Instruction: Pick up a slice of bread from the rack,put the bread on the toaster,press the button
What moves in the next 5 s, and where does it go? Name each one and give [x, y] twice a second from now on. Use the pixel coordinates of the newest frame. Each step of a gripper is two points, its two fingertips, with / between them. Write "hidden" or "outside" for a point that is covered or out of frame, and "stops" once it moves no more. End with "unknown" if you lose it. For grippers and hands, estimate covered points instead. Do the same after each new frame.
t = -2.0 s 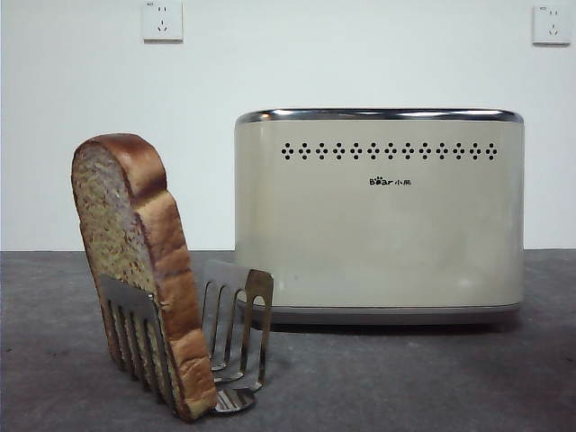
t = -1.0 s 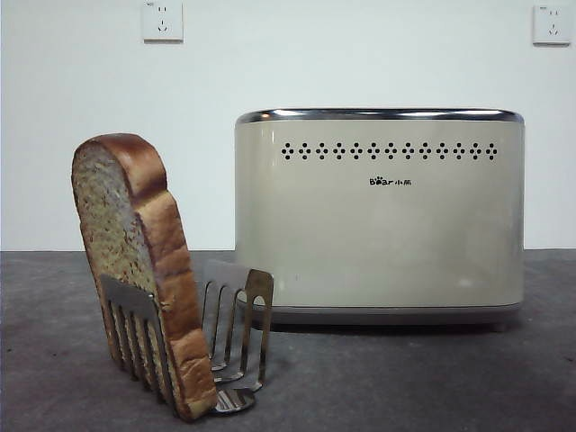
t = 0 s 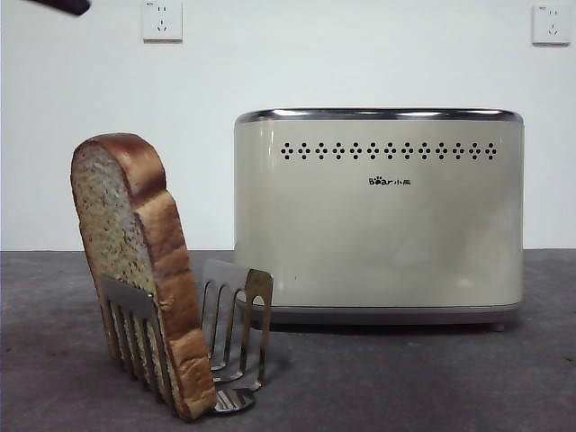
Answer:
slice of bread: [144, 274] [144, 274] [144, 274] [144, 274] [144, 274] [147, 259] [179, 154] [225, 25] hidden [353, 14] [364, 63]
left gripper: [81, 13]/[88, 6] outside [6, 71]/[35, 62] [26, 105]/[143, 60] [58, 192]/[147, 149] [96, 187]/[134, 163] [104, 164]/[121, 150] outside outside outside [327, 6]/[326, 4]

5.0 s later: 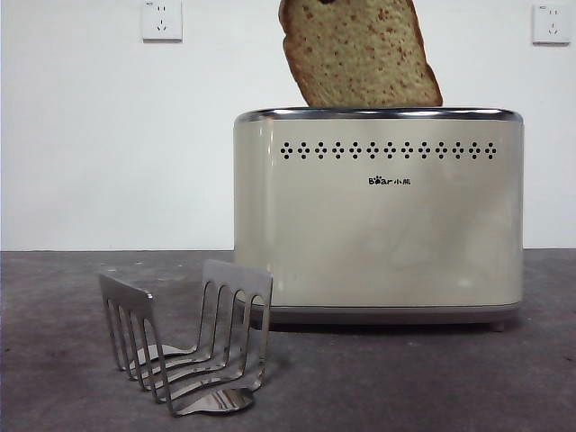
slice of bread: [364, 61] [368, 102] [375, 113] [375, 113] [375, 113] [375, 113] [374, 124] [378, 153] [382, 171] stops
left gripper: [327, 3]/[325, 1] [346, 72]/[340, 71] [366, 90]/[345, 83] outside outside outside outside outside outside outside outside
right gripper: outside outside outside outside outside [508, 140]/[506, 137] [511, 179]/[508, 176] [512, 206]/[509, 203] [512, 228]/[509, 224] stops

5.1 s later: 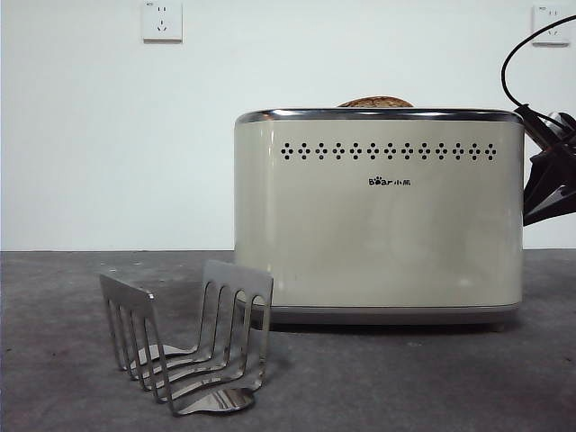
slice of bread: [382, 171] [385, 138] stops
right gripper: [512, 228]/[509, 224] [524, 220]/[521, 216] [532, 120]/[529, 117] outside outside outside outside outside outside outside outside

